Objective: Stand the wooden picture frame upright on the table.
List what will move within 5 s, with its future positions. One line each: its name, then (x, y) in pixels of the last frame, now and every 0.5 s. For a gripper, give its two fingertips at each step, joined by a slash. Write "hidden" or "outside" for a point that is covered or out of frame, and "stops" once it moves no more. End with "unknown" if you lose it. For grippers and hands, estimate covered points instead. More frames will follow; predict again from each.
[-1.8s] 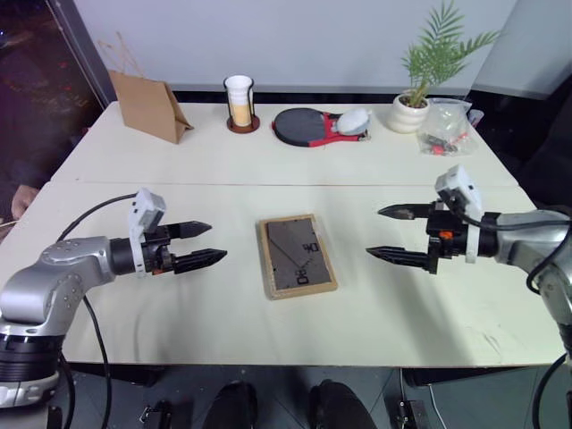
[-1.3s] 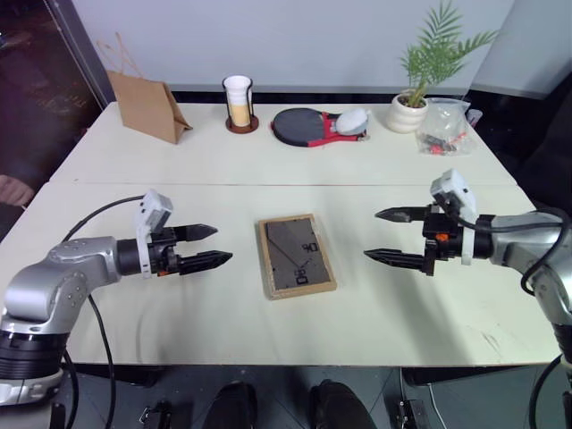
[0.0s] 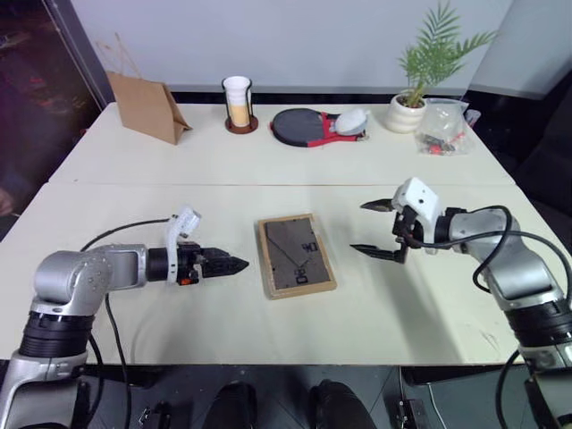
wooden picture frame: (297, 256) (297, 256) (294, 256) (292, 261) (290, 265) (284, 265) (276, 265) (273, 261) (278, 255) (279, 257) (277, 263)
left gripper: (231, 256)/(249, 264) (243, 276)/(254, 271) (255, 281)/(264, 276) (238, 276)/(247, 273) (221, 272)/(230, 269) (231, 266)/(240, 268) (250, 272)/(261, 270) (251, 275)/(261, 272) (251, 272)/(260, 268) (251, 274)/(259, 270) (248, 282)/(253, 279)
right gripper: (359, 206)/(349, 245) (346, 245)/(352, 249) (326, 264)/(331, 271) (335, 262)/(340, 268) (344, 261)/(350, 265) (334, 262)/(339, 265) (311, 270)/(316, 273) (304, 269)/(309, 272) (311, 260)/(316, 263) (307, 240)/(306, 251) (295, 216)/(283, 240)

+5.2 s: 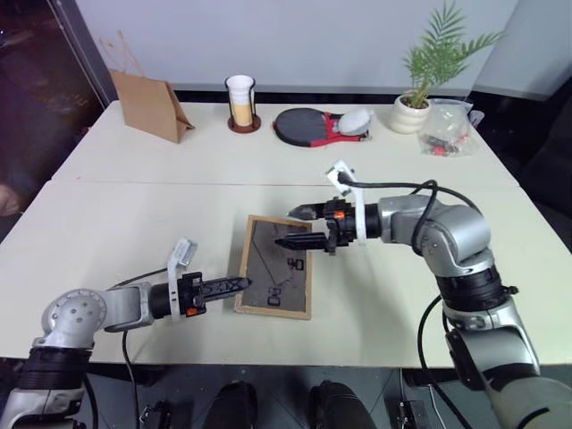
wooden picture frame: (276, 266) (282, 264) (288, 256) (289, 244) (291, 232) (292, 230) (291, 243) (292, 248) (290, 248) (285, 253) (285, 251)
left gripper: (247, 285)/(251, 282) (251, 283)/(256, 280) (260, 277)/(265, 273) (261, 266)/(267, 262) (262, 254)/(268, 250) (263, 252)/(268, 248) (261, 265)/(266, 260) (262, 270)/(267, 266) (261, 269)/(266, 265) (257, 273)/(262, 270) (256, 272)/(261, 268)
right gripper: (287, 214)/(273, 241) (273, 220)/(260, 245) (274, 209)/(264, 236) (305, 188)/(293, 223) (335, 167)/(323, 210) (335, 156)/(321, 193) (303, 173)/(285, 195) (286, 204)/(269, 226) (283, 204)/(268, 232) (290, 195)/(276, 225) (290, 196)/(276, 226)

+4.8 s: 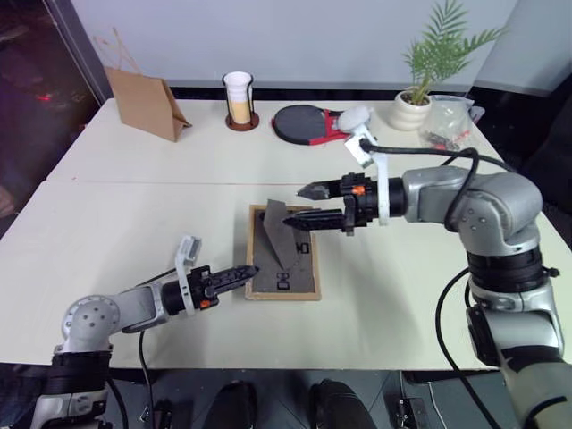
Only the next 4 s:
wooden picture frame: (282, 252) (289, 249) (289, 245) (289, 240) (289, 238) (291, 240) (286, 228) (281, 212) (280, 231)
left gripper: (254, 273)/(259, 269) (259, 270)/(265, 266) (259, 266)/(264, 262) (259, 262)/(264, 258) (259, 260)/(264, 256) (258, 265)/(266, 258) (229, 264)/(241, 260) (193, 253)/(209, 262) (204, 247)/(219, 260)
right gripper: (296, 193)/(282, 221) (282, 200)/(268, 234) (290, 198)/(281, 230) (298, 196)/(294, 226) (302, 195)/(304, 222) (297, 202)/(303, 218) (296, 207)/(299, 217) (298, 222)/(294, 242) (294, 246)/(290, 261)

